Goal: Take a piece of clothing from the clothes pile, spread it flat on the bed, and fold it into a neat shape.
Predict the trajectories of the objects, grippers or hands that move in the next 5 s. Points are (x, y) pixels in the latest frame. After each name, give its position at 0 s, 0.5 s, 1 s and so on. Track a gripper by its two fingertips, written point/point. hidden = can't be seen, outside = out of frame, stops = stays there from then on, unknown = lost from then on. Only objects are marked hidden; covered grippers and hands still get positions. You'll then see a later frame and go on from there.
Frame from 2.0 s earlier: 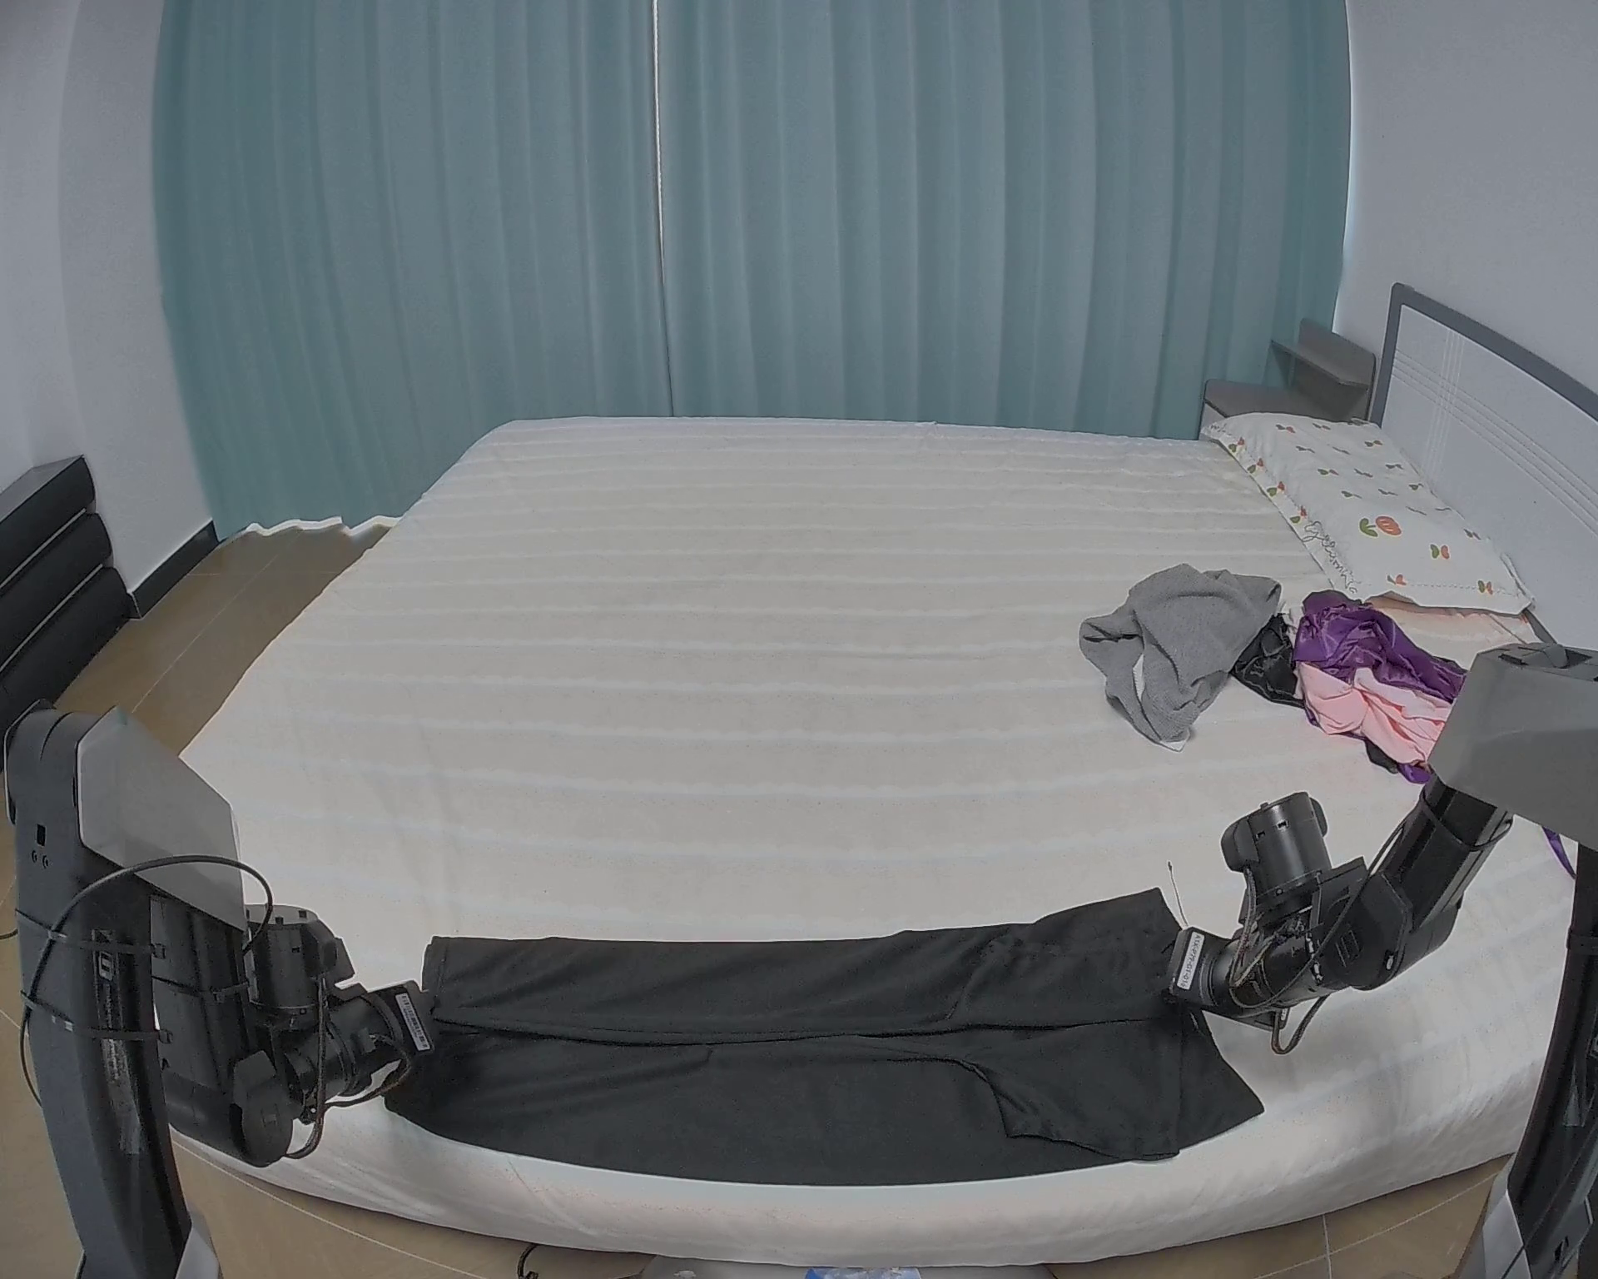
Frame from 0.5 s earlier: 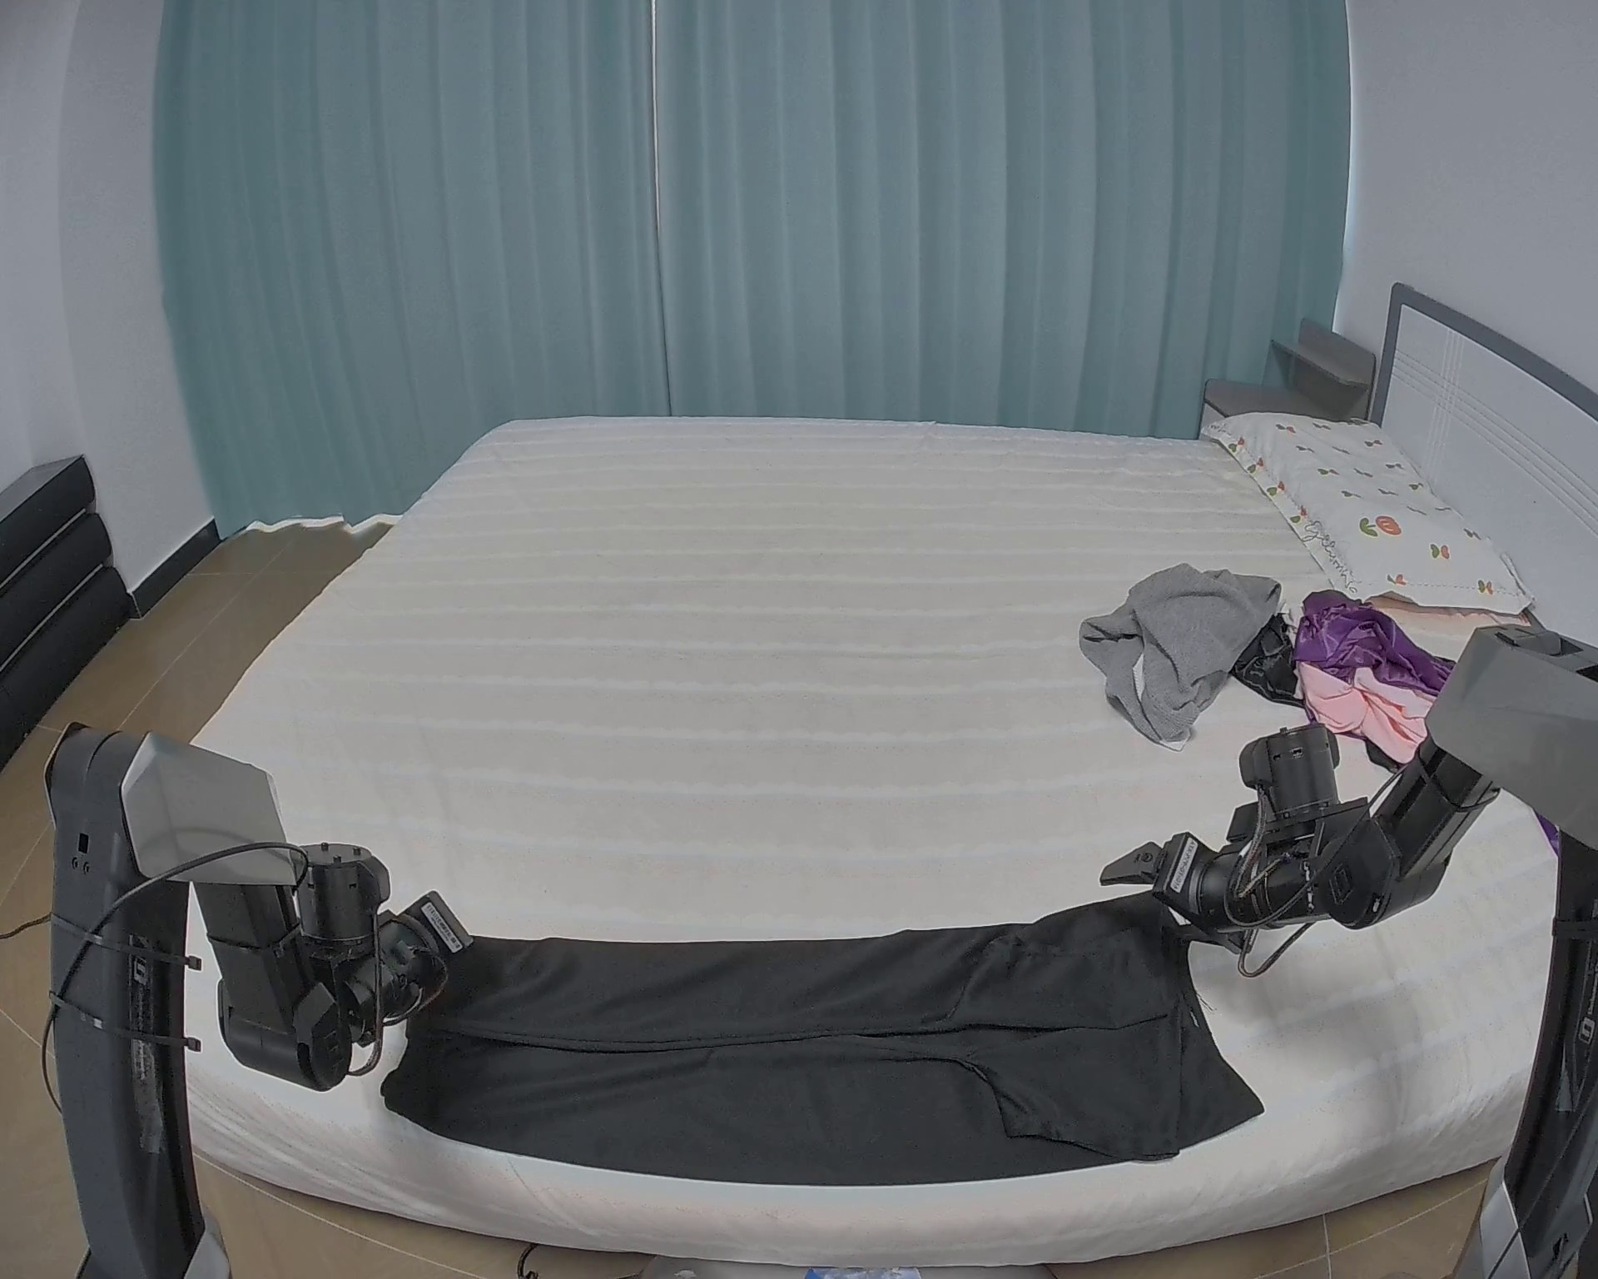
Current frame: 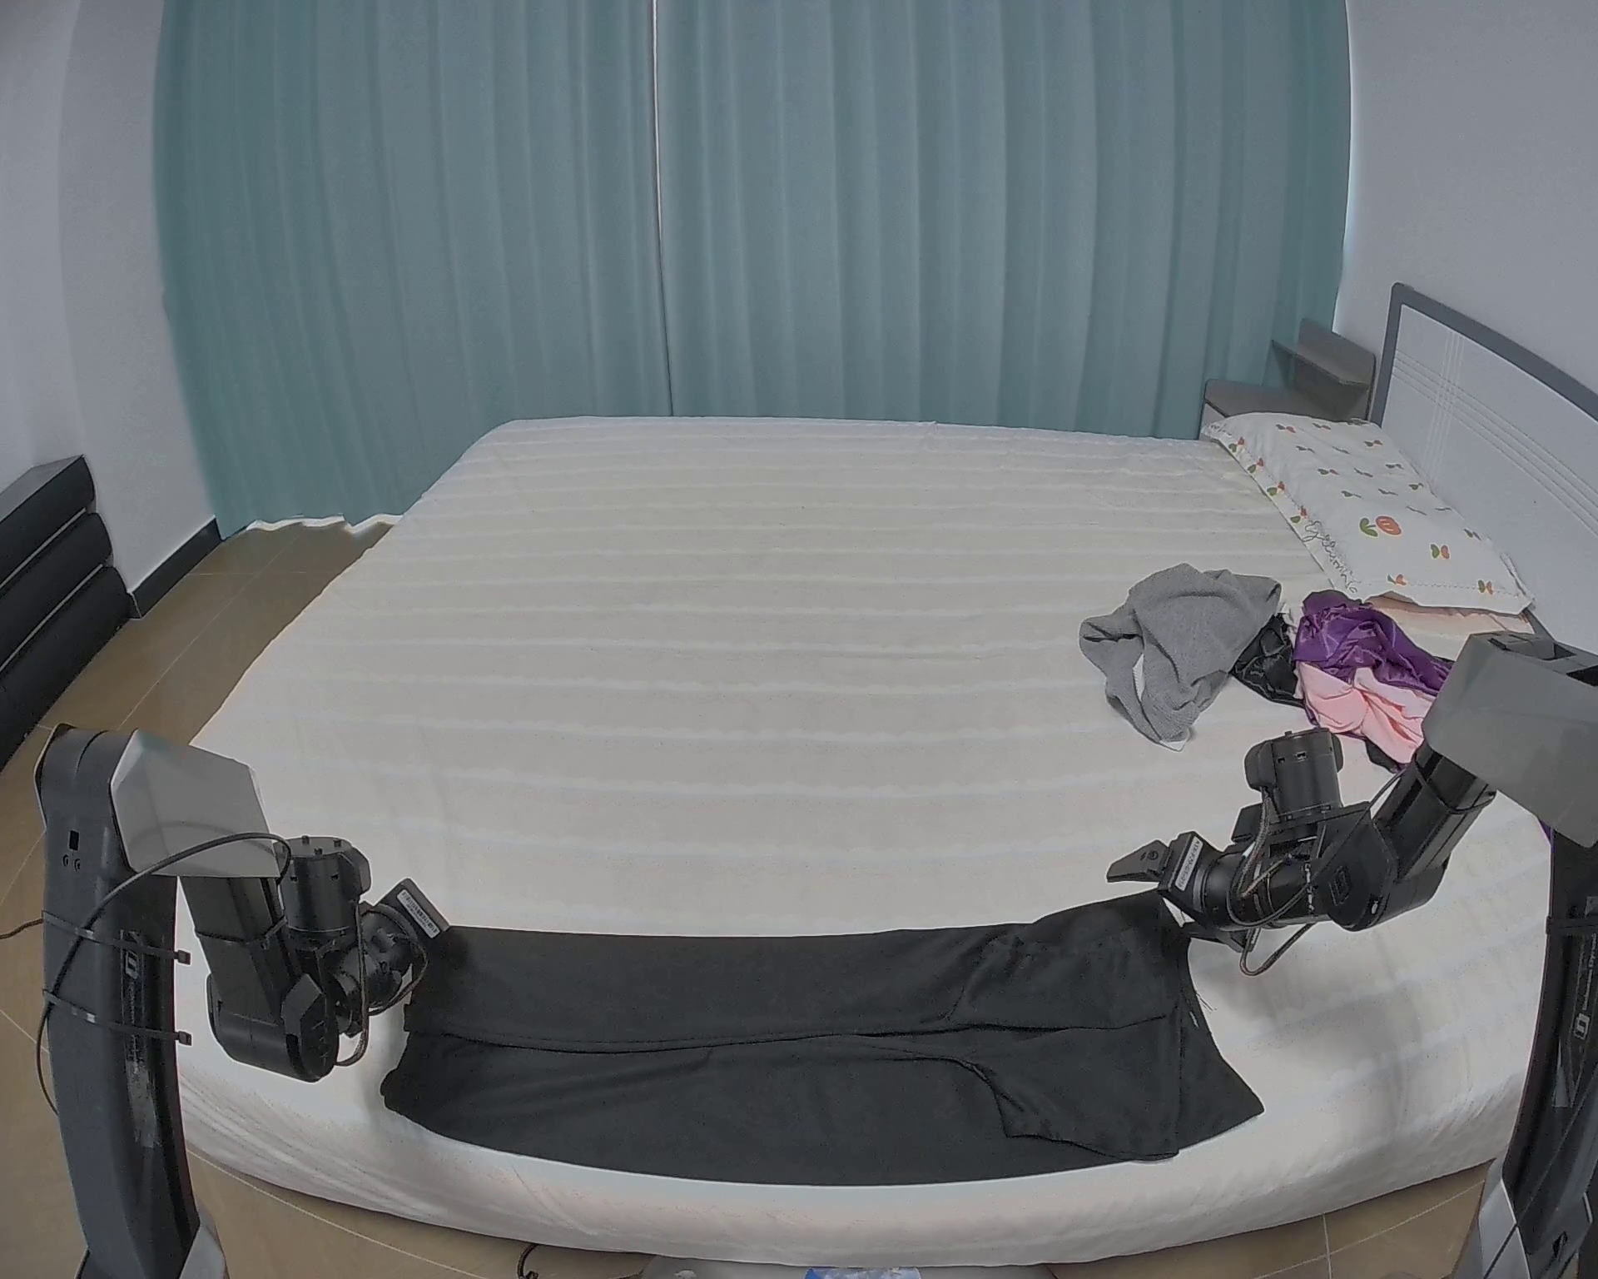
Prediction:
robot's left gripper: (419, 912)/(423, 909) (420, 907)/(424, 904) (421, 907)/(424, 904) (421, 907)/(424, 904) (392, 934)/(457, 876) (391, 934)/(448, 868) stops
robot's right gripper: (1115, 876)/(1187, 928) (1113, 871)/(1182, 921) (1144, 903)/(1157, 911) (1164, 900)/(1168, 903) (1126, 864)/(1196, 914) (1096, 890)/(1166, 925) (1103, 921)/(1143, 940) (1121, 888)/(1125, 890) (1095, 888)/(1152, 913) (1040, 884)/(1121, 908) (965, 915)/(1058, 913)

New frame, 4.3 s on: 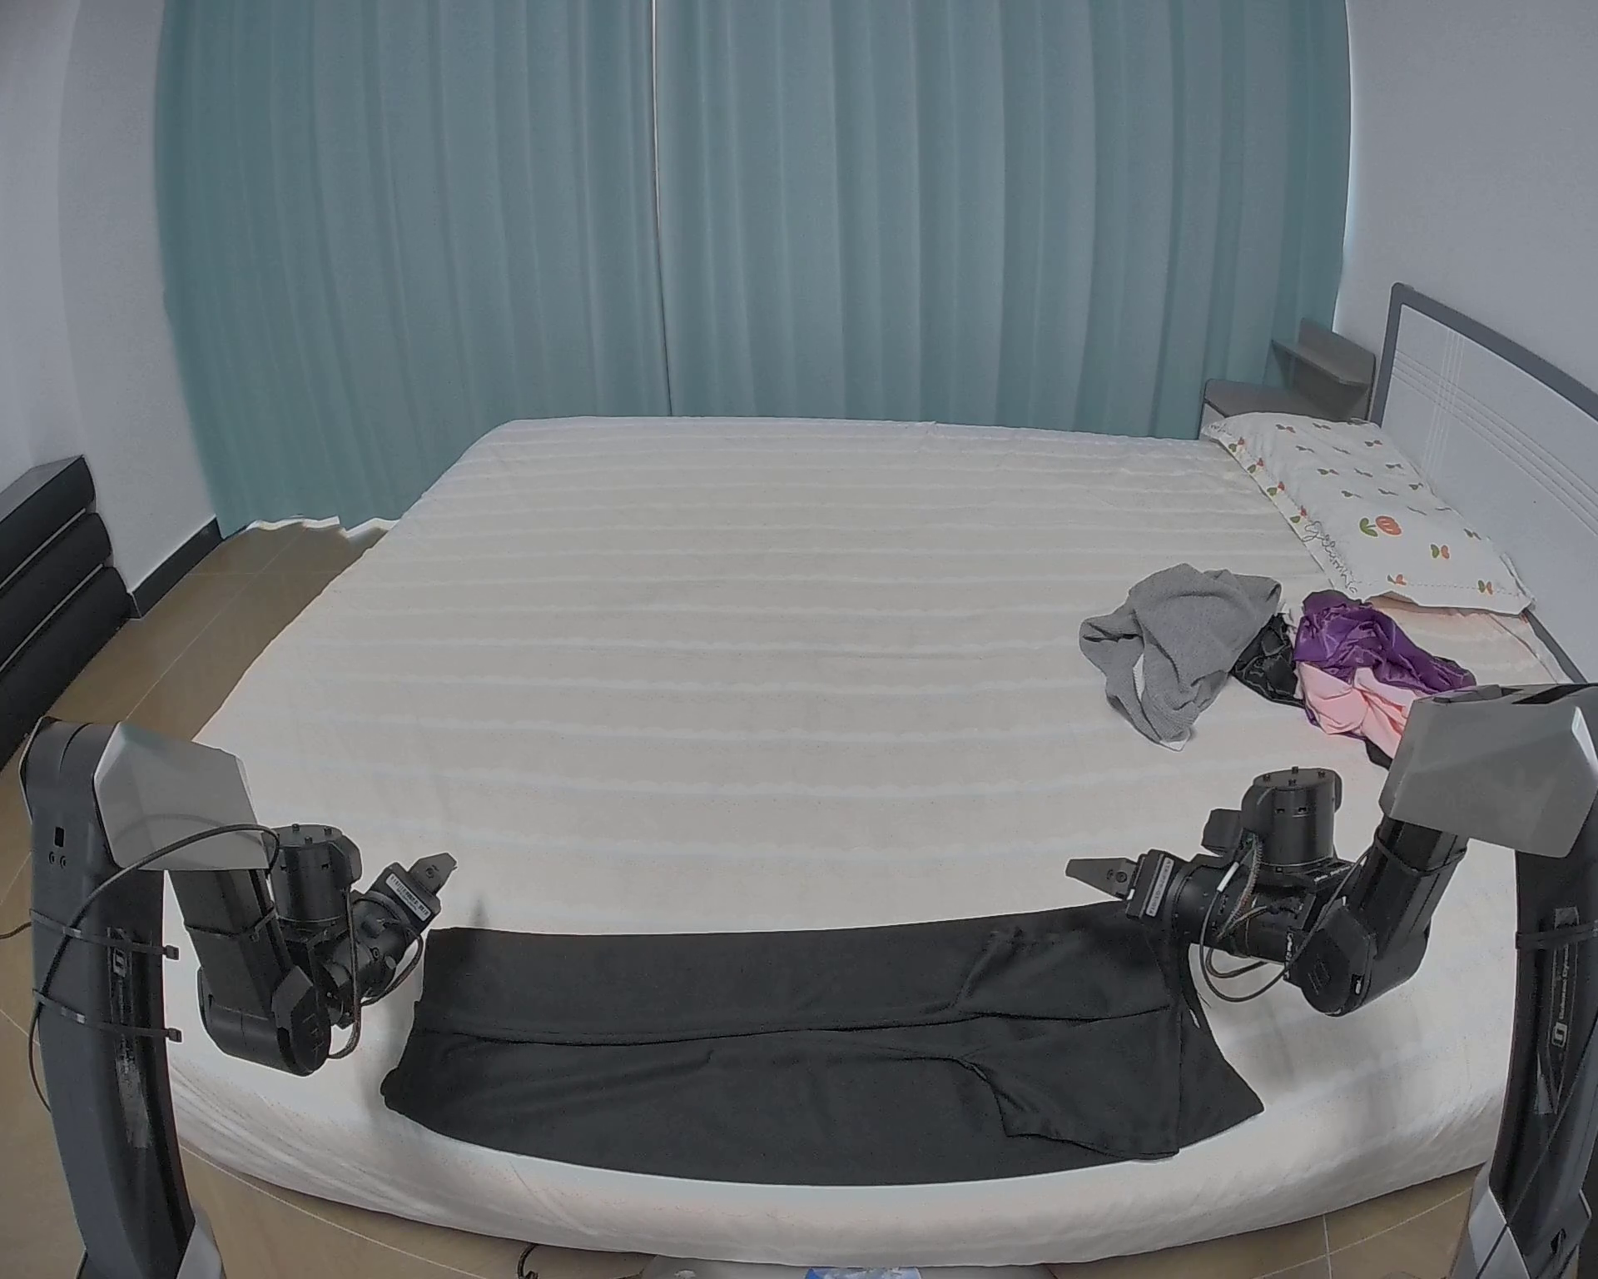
robot's right gripper: (1073, 867)/(1144, 896) (985, 895)/(1075, 903) (951, 927)/(1045, 917) (997, 940)/(1002, 939) (965, 913)/(971, 912) (920, 898)/(1019, 891) (1040, 876)/(1127, 908) (1058, 898)/(1134, 931) (1113, 910)/(1117, 913) (1096, 900)/(1140, 923) (1093, 837)/(1161, 895)

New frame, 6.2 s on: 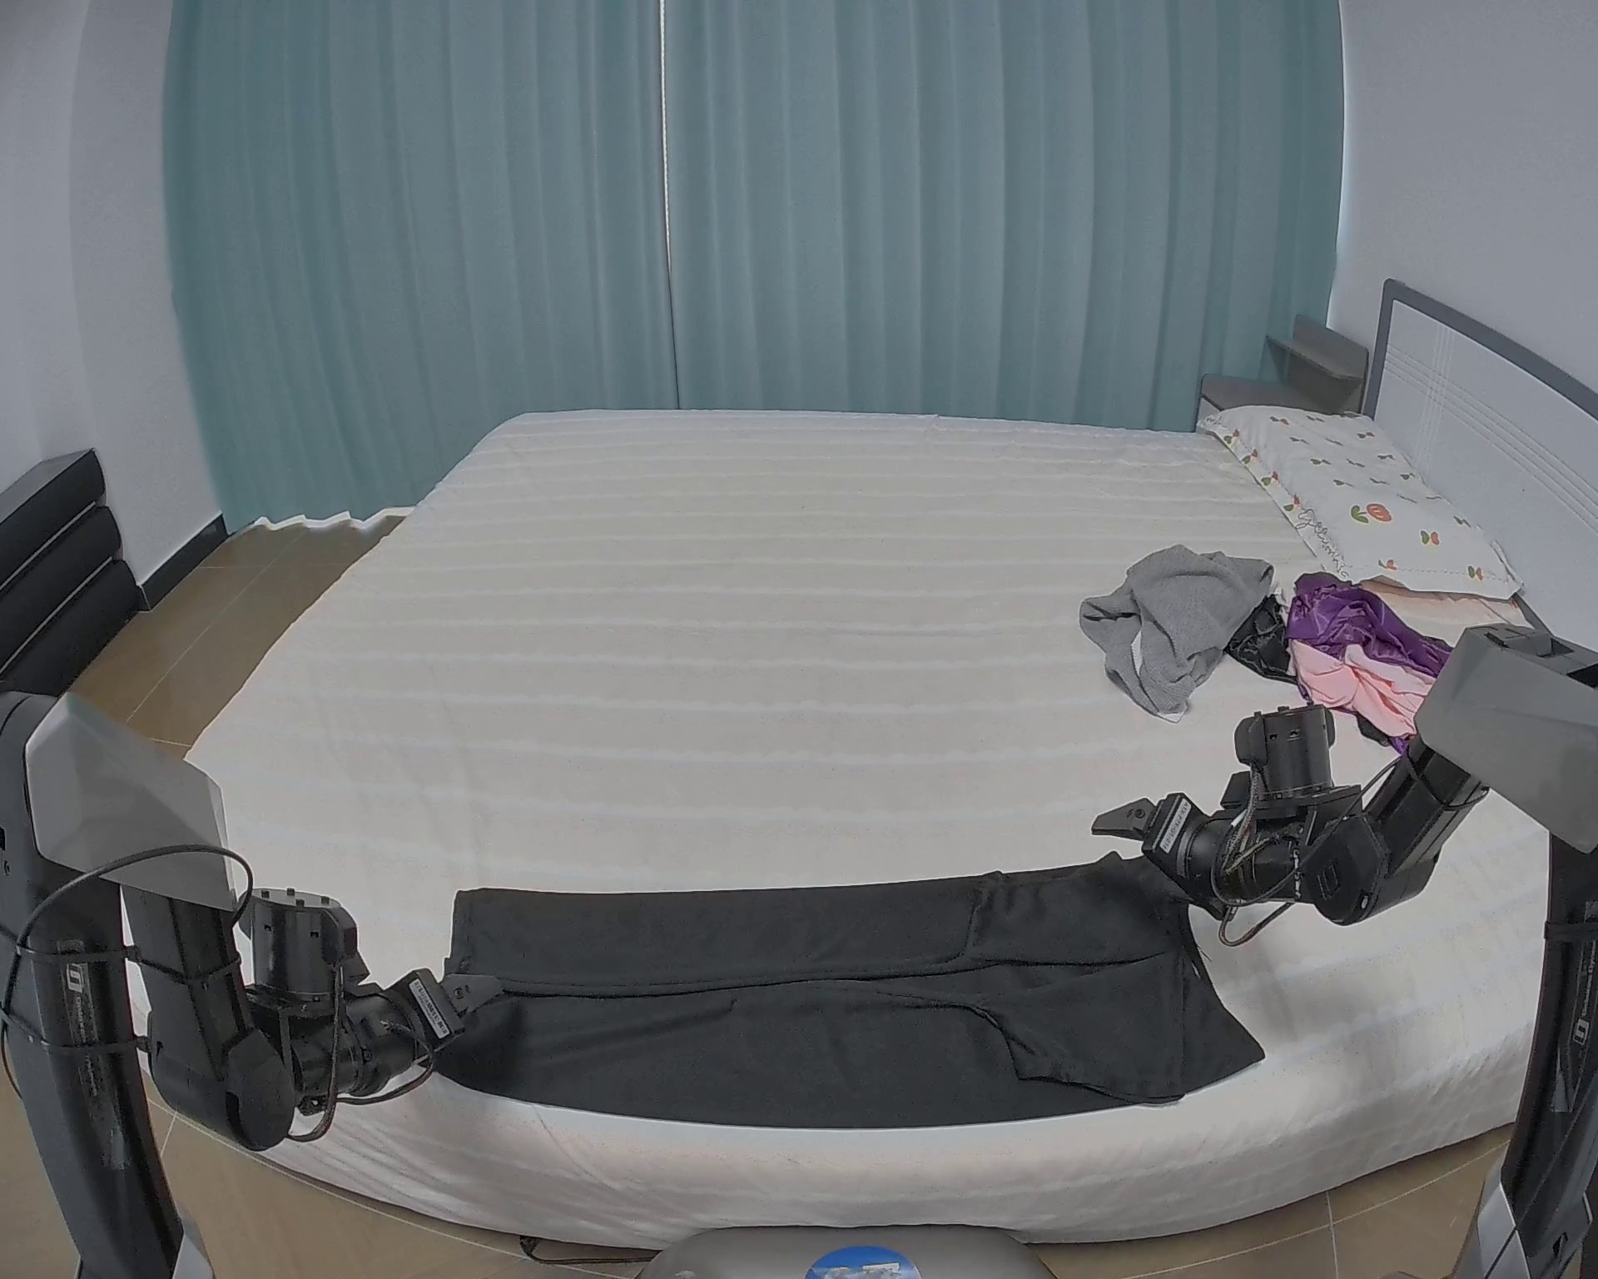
black trousers: (844, 997) (844, 997) (842, 999) (842, 999) (842, 999) (842, 999) (842, 999) (842, 997) (842, 980) (831, 967) (814, 964)
robot's left gripper: (423, 1033)/(494, 987) (433, 1045)/(438, 1043) (423, 1058)/(427, 1056) (378, 1049)/(464, 1014) (406, 975)/(484, 923) (431, 971)/(518, 941) (458, 983)/(524, 962) (483, 968)/(491, 966) (483, 953)/(490, 950) (492, 921)/(498, 918) (495, 894)/(502, 891)

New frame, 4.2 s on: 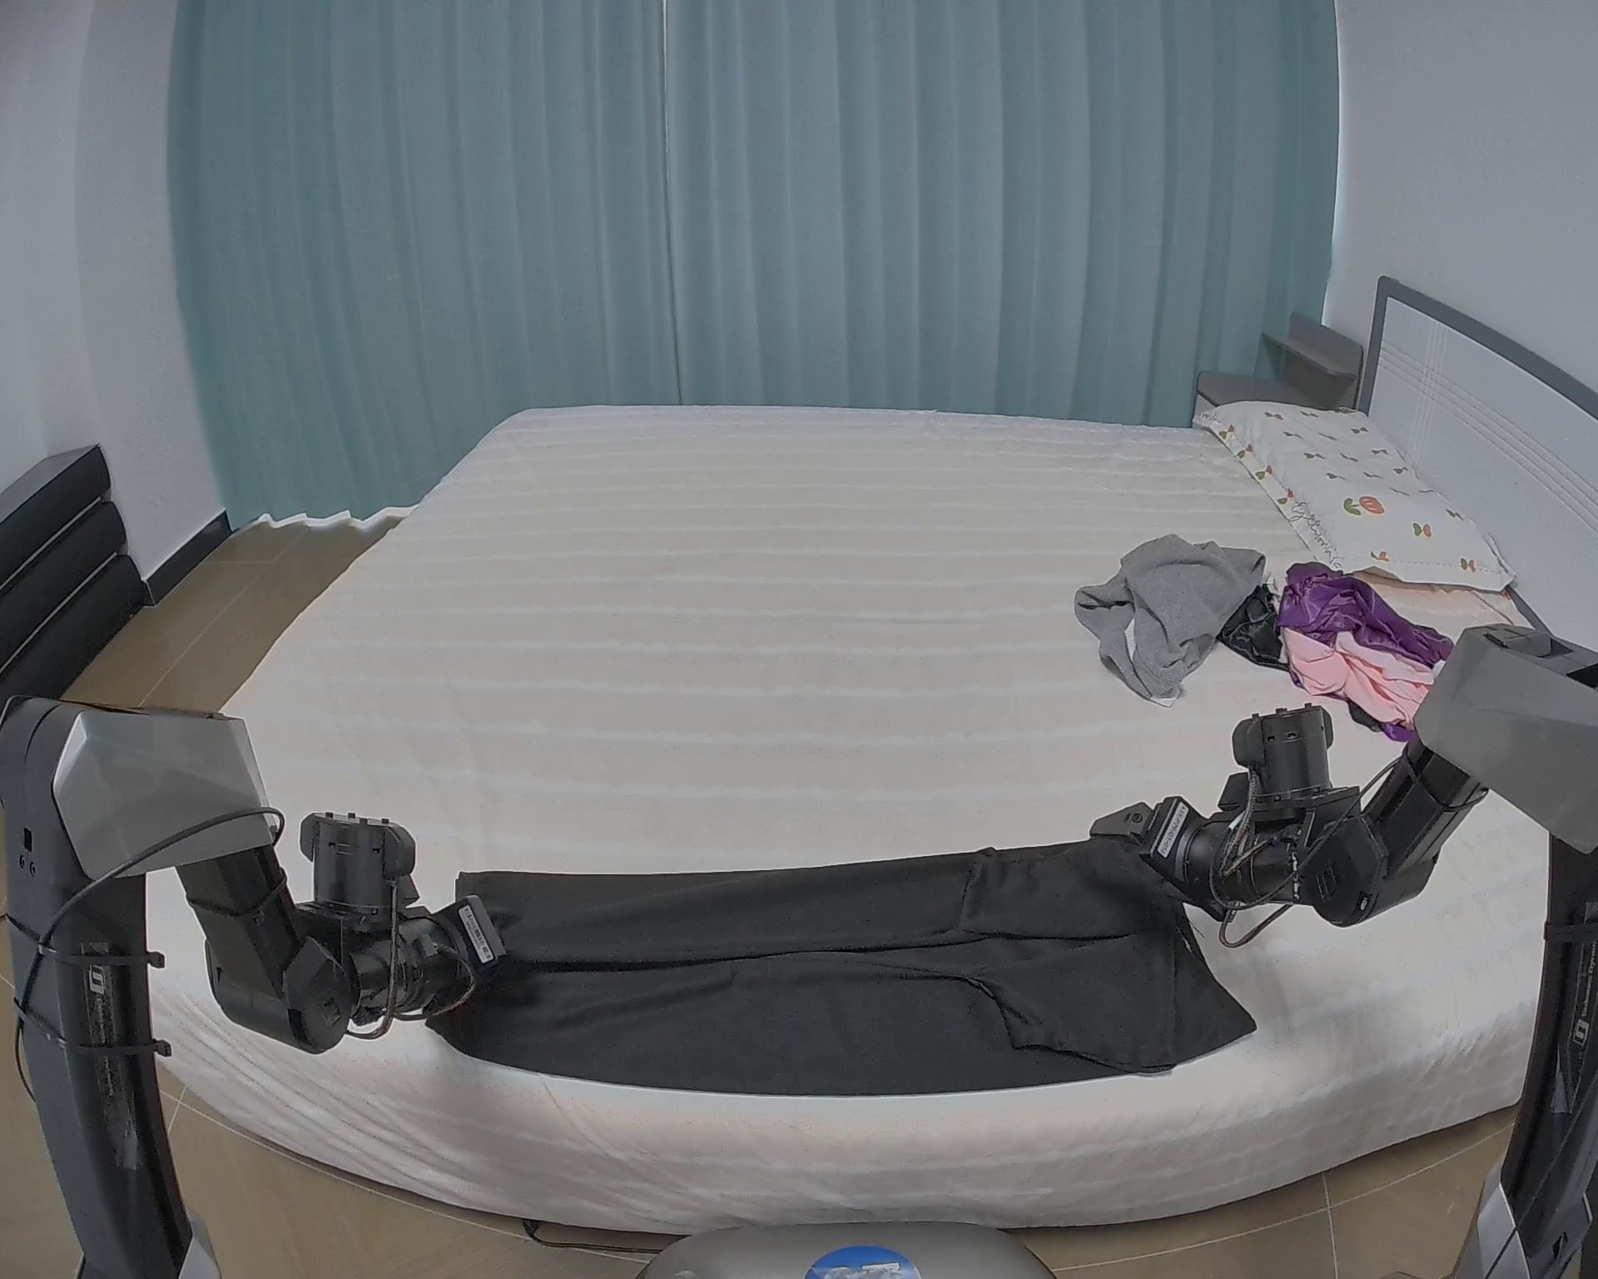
black trousers: (842, 969) (824, 966) (794, 964) (737, 964) (692, 967) (680, 973) (669, 979) (670, 985) (733, 987) (821, 990) (905, 995)
robot's left gripper: (486, 941)/(493, 938) (492, 913)/(499, 909) (511, 894)/(518, 891) (582, 877)/(591, 874) (670, 862)/(680, 859) (711, 896)/(794, 866) (686, 900)/(800, 847) (607, 926)/(689, 841) (553, 960)/(617, 870) stops
robot's right gripper: (1096, 833)/(1166, 889) (1095, 827)/(1165, 884) (1096, 825)/(1165, 883) (1094, 829)/(1164, 886) (1094, 833)/(1164, 889) (1093, 835)/(1163, 891) (1086, 843)/(1158, 898) (1085, 841)/(1157, 896) (1080, 845)/(1153, 900) (1049, 849)/(1133, 896) (974, 906)/(1083, 923)

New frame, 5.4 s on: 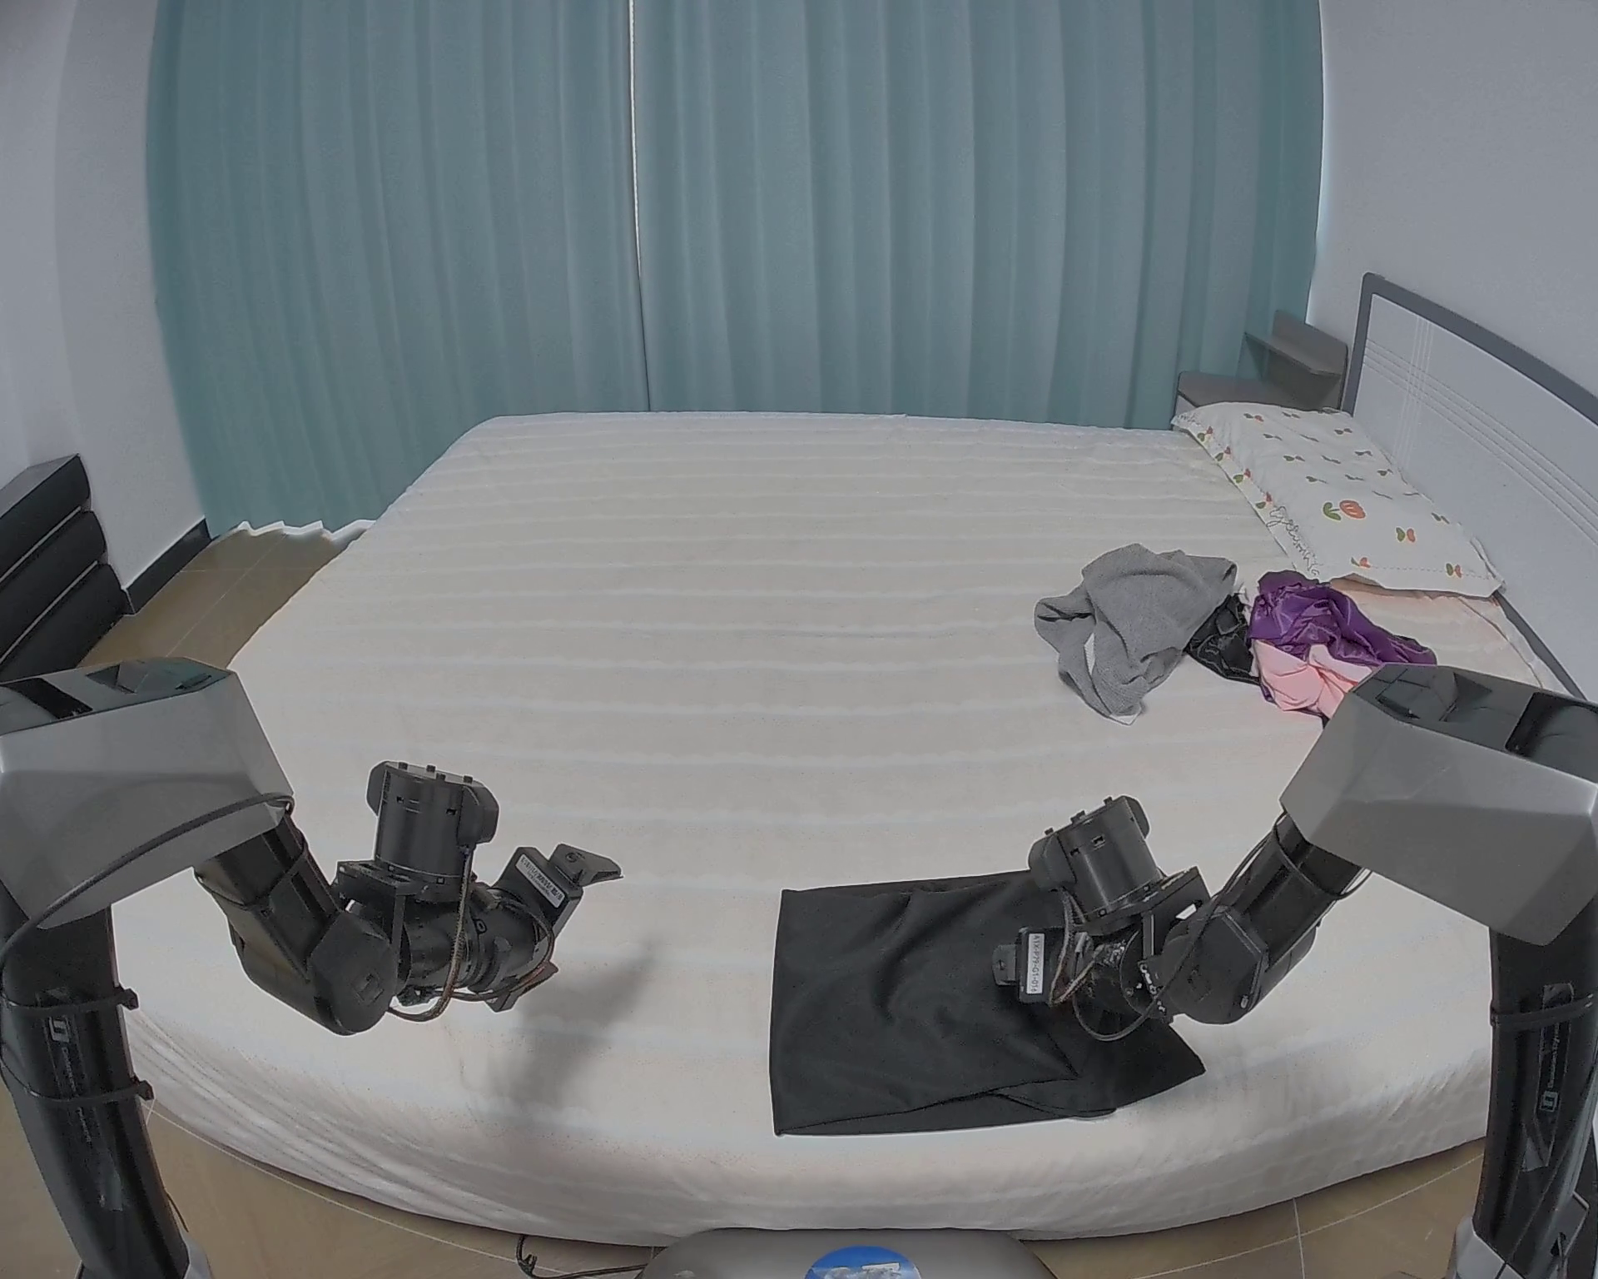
black trousers: (971, 999) (971, 999) (971, 999) (971, 999) (971, 999) (972, 999) (974, 999) (967, 999) (933, 1001) (904, 1004) (889, 1015)
robot's left gripper: (552, 966)/(614, 874) (553, 966)/(614, 874) (553, 967)/(615, 875) (554, 968)/(616, 878) (554, 968)/(616, 877) (555, 968)/(616, 877) (555, 966)/(616, 875) (554, 966)/(616, 875) (559, 964)/(621, 873) (594, 953)/(665, 868) (645, 907)/(732, 843)
robot's right gripper: (1010, 955)/(1122, 951) (1109, 990)/(1220, 985) (1160, 978)/(1259, 984) (1083, 975)/(1174, 991) (1096, 1012)/(1109, 1013) (1153, 1020)/(1158, 1021) (1173, 1022)/(1225, 1026) (1147, 912)/(1227, 944) (1091, 844)/(1167, 893) (1052, 849)/(1131, 896) (997, 842)/(1079, 886)

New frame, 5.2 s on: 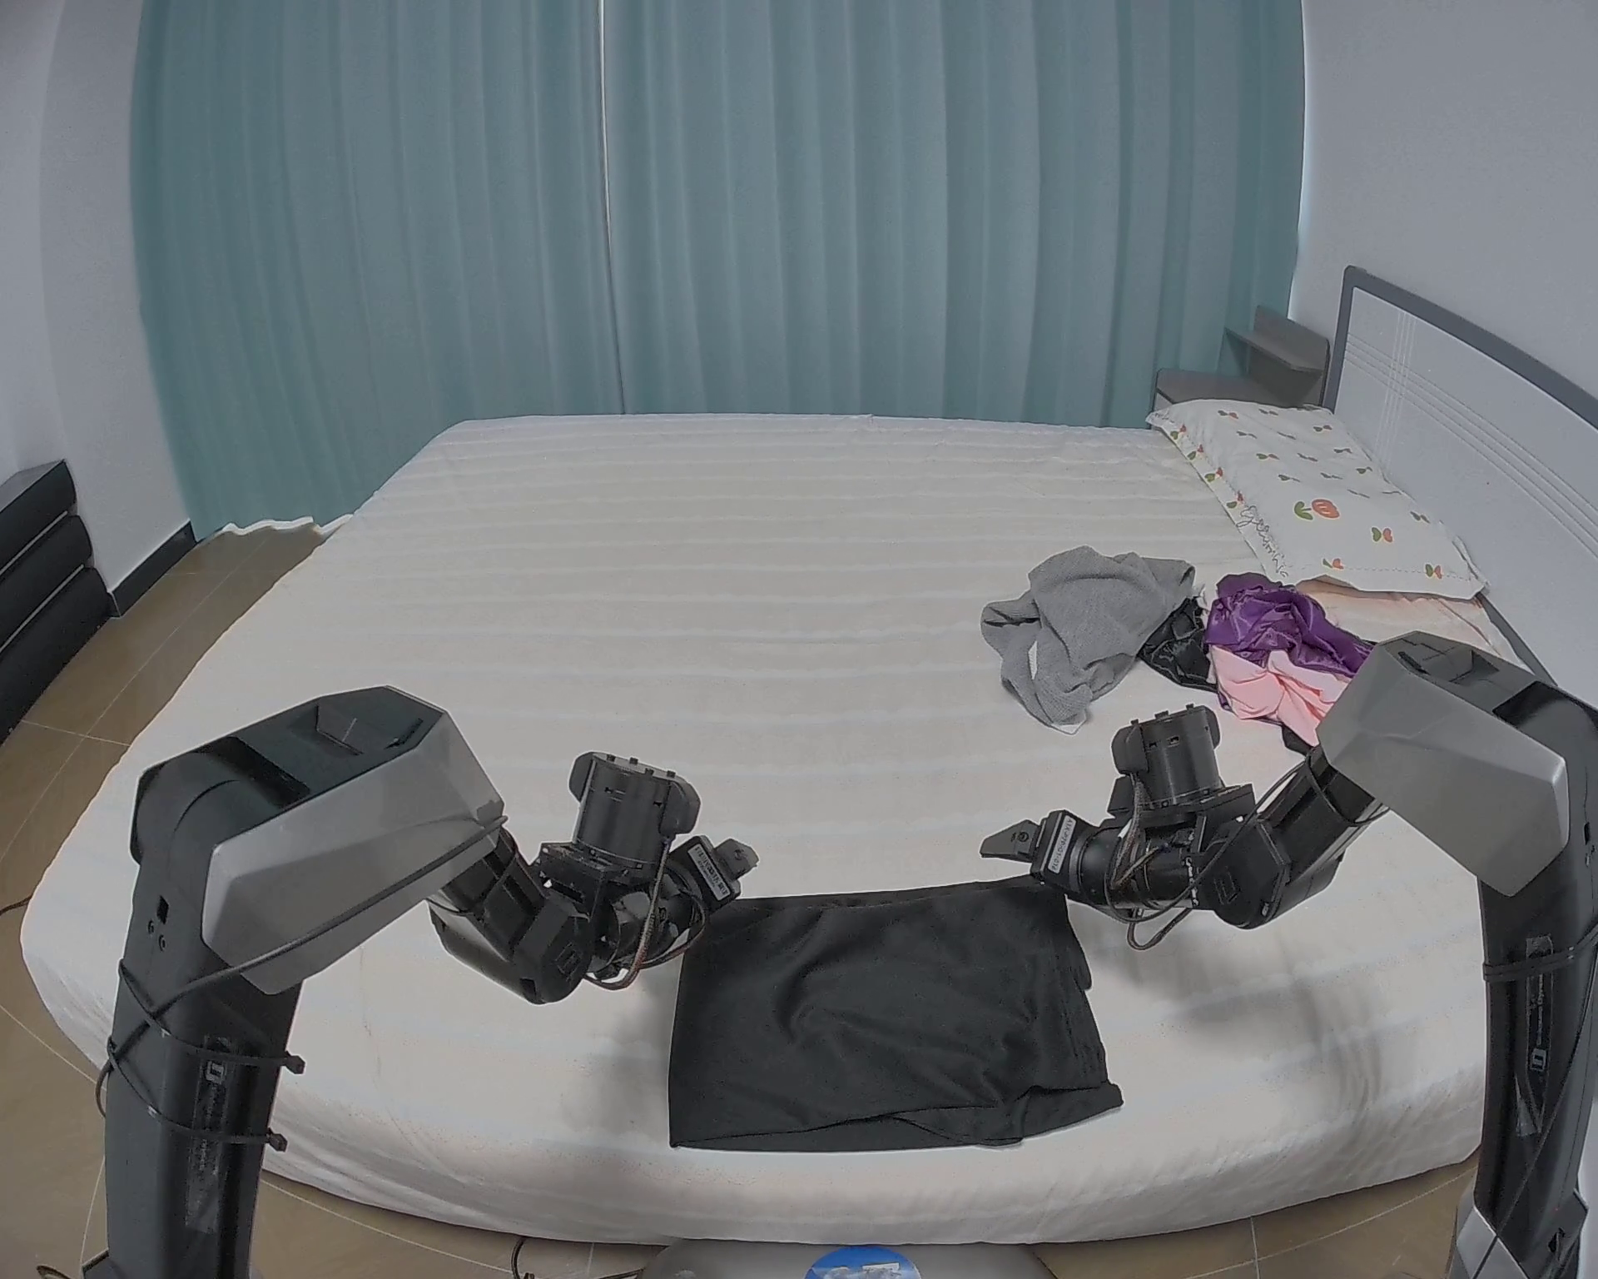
black trousers: (884, 1019) (884, 1019) (883, 1017) (882, 1015) (884, 1012) (886, 1011) (886, 1004) (884, 954) (882, 929) stops
robot's left gripper: (656, 917)/(746, 860) (696, 908)/(720, 894) (679, 890)/(684, 886) (672, 892)/(677, 889) (669, 891)/(674, 888) (661, 898)/(688, 877) (627, 945)/(710, 878) stops
robot's right gripper: (989, 850)/(1071, 893) (988, 855)/(1071, 899) (989, 862)/(1072, 905) (1024, 885)/(1037, 892) (1068, 864)/(1072, 867) (1047, 860)/(1088, 883) (1024, 910)/(1103, 937) (1029, 948)/(1107, 963) (1016, 937)/(1094, 952) (1063, 946)/(1068, 947) (1090, 947)/(1094, 948)

